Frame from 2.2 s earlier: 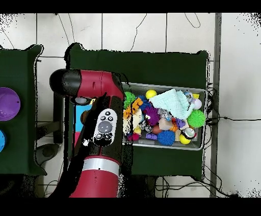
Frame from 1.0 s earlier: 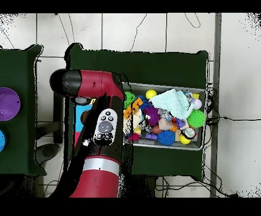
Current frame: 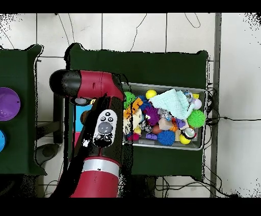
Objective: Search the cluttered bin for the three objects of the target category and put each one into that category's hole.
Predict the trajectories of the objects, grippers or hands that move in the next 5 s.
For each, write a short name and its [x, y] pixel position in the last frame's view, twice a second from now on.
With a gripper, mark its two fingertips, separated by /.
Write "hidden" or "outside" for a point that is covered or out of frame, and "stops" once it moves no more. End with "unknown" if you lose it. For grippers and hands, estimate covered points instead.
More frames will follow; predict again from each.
gripper: [90, 95]/[99, 95] [90, 95]/[99, 95] [90, 95]/[99, 95] [89, 95]/[97, 95] [83, 94]/[92, 93] [85, 98]/[85, 98] [86, 99]/[86, 99] [81, 100]/[90, 100] stops

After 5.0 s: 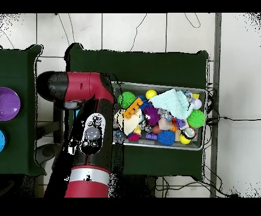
gripper: [84, 100]/[92, 100] [85, 100]/[94, 99] [89, 99]/[89, 99] [89, 99]/[89, 99] [89, 97]/[89, 97] [89, 96]/[89, 96] [89, 95]/[89, 95] [89, 95]/[89, 95] [93, 84]/[93, 84] stops

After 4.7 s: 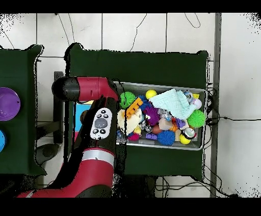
gripper: [95, 85]/[95, 85] [95, 85]/[95, 85] [93, 88]/[98, 87] [93, 88]/[97, 87] [92, 89]/[97, 89] [89, 90]/[96, 90] [88, 90]/[96, 90] [88, 90]/[95, 90] [91, 90]/[94, 90] [89, 90]/[96, 90] [89, 90]/[96, 90]

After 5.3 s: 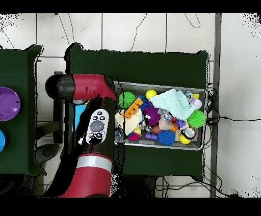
gripper: [89, 90]/[96, 90] [89, 91]/[95, 90] [92, 92]/[92, 92] [92, 92]/[92, 92] [92, 92]/[92, 92] [89, 88]/[89, 88] [89, 88]/[89, 88] [89, 89]/[89, 89] [90, 91]/[90, 91] [92, 94]/[92, 94] [92, 95]/[92, 95]

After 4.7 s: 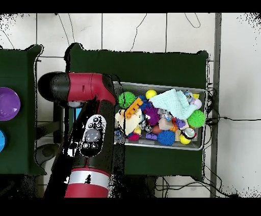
gripper: [92, 95]/[92, 95] [93, 95]/[93, 95] [93, 95]/[93, 95] [94, 92]/[94, 92] [91, 88]/[91, 88] [93, 88]/[93, 88] [95, 92]/[95, 92] [96, 94]/[96, 94] [96, 94]/[96, 94] [95, 93]/[95, 93] [93, 91]/[93, 91]

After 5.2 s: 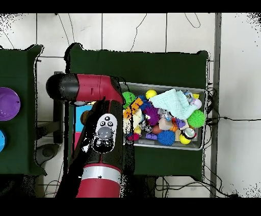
gripper: [93, 91]/[93, 91] [93, 91]/[93, 91] [96, 96]/[96, 96] [97, 96]/[97, 96] [93, 86]/[93, 86] [92, 86]/[92, 86] [94, 93]/[94, 93] stops

